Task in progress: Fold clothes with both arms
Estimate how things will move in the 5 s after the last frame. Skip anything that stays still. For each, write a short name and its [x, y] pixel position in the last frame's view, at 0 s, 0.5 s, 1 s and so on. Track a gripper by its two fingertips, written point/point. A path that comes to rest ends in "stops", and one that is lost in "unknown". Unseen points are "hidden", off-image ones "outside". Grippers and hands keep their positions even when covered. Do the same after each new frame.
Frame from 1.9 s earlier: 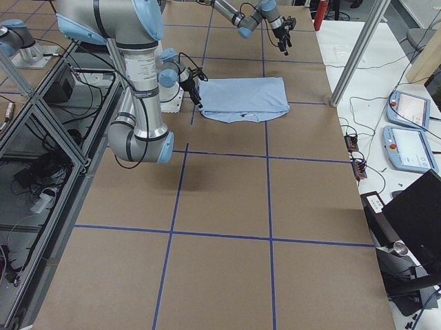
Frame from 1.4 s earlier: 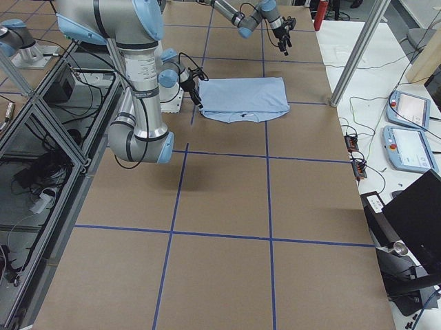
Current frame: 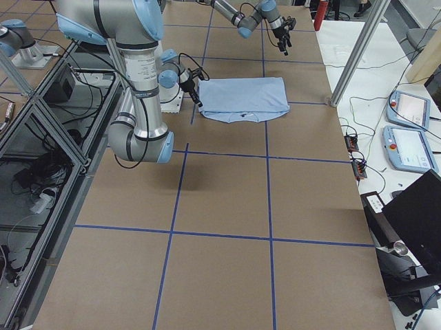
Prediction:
robot's left gripper: [290, 48]/[286, 56] [290, 48]/[286, 56] [290, 48]/[286, 56] [289, 48]/[286, 56] [290, 48]/[286, 56] [288, 49]/[285, 56] [265, 56]/[263, 60] [232, 63]/[231, 65] [208, 77]/[209, 79] [200, 82]/[201, 85] [199, 83]/[200, 85]
robot's right gripper: [201, 105]/[201, 107] [203, 105]/[203, 105] [206, 110]/[206, 110] [202, 119]/[202, 119] [197, 118]/[197, 118] [204, 102]/[201, 110] [216, 85]/[211, 100] [225, 85]/[220, 100] [228, 86]/[222, 101] stops

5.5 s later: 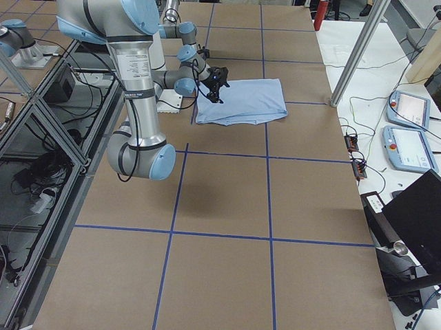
light blue shirt: [240, 102] [240, 101] [240, 100] [240, 100] [240, 100] [240, 100] [240, 100] [240, 100] [241, 99] [239, 97] [233, 95]
robot's left gripper: [198, 84]/[198, 86] [198, 85]/[198, 85] [199, 76]/[199, 77] [198, 76]/[198, 76] [198, 77]/[198, 77] [198, 77]/[198, 77] [198, 77]/[198, 77] [198, 77]/[198, 77] [198, 77]/[198, 77] [197, 72]/[197, 72] [191, 52]/[191, 52]
robot's right gripper: [228, 88]/[222, 103] [228, 91]/[222, 105] [225, 95]/[217, 107] [208, 102]/[200, 112] [201, 108]/[193, 117] [203, 109]/[195, 118] [204, 110]/[196, 118] [204, 110]/[198, 116] [203, 113]/[202, 113] [205, 101]/[204, 102] [201, 86]/[200, 87]

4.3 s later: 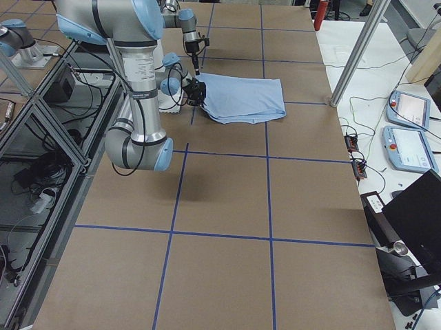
light blue shirt: [241, 98] [235, 96] [230, 93] [232, 94] [236, 97] [239, 98] [243, 99] stops
robot's left gripper: [198, 76]/[198, 76] [193, 61]/[193, 61] [198, 47]/[198, 47] [224, 58]/[224, 58] [243, 67]/[243, 67] [249, 72]/[249, 72] [250, 74]/[250, 74] [251, 71]/[251, 74] [252, 66]/[250, 73] stops
robot's right gripper: [205, 107]/[204, 108] [202, 90]/[201, 91] [205, 84]/[205, 85] [224, 90]/[224, 91] [241, 98]/[240, 99] [251, 103]/[251, 104] [255, 105]/[255, 106] [259, 100]/[255, 107] [248, 94]/[245, 105] [250, 101]/[249, 111] [267, 112]/[266, 121]

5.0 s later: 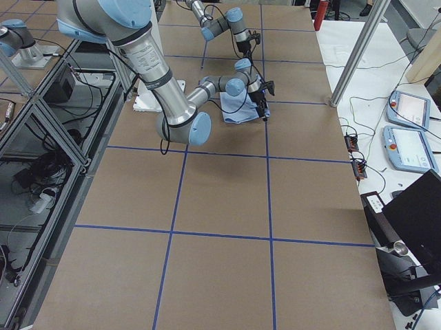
robot's left gripper: [251, 66]/[250, 73] [251, 68]/[249, 75] [248, 75]/[246, 83] [253, 76]/[252, 84] [269, 71]/[269, 80] [276, 64]/[275, 71] stops
robot's right gripper: [269, 113]/[267, 122] [291, 113]/[290, 123] [293, 108]/[292, 119] [293, 108]/[292, 119] [291, 108]/[291, 120] [281, 98]/[279, 110] [268, 99]/[265, 108] [263, 104]/[261, 111] [262, 106]/[261, 109] [264, 108]/[264, 108] [273, 112]/[273, 112]

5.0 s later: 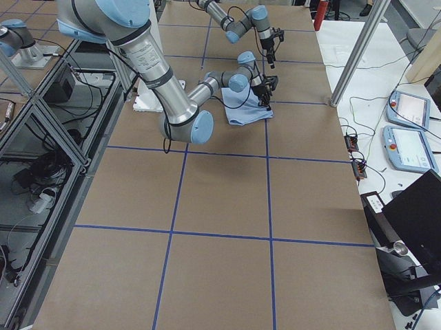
robot's left gripper: [274, 62]/[272, 69] [273, 63]/[272, 69] [273, 61]/[272, 67] [272, 38]/[267, 45] outside/[269, 7] outside outside outside outside/[240, 2] stops
robot's right gripper: [273, 113]/[273, 113] [278, 112]/[277, 114] [290, 105]/[290, 116] [300, 122]/[305, 137] [305, 151]/[315, 170] [267, 198]/[273, 222] [240, 216]/[244, 241] [236, 216]/[239, 241] [237, 212]/[239, 237] stops

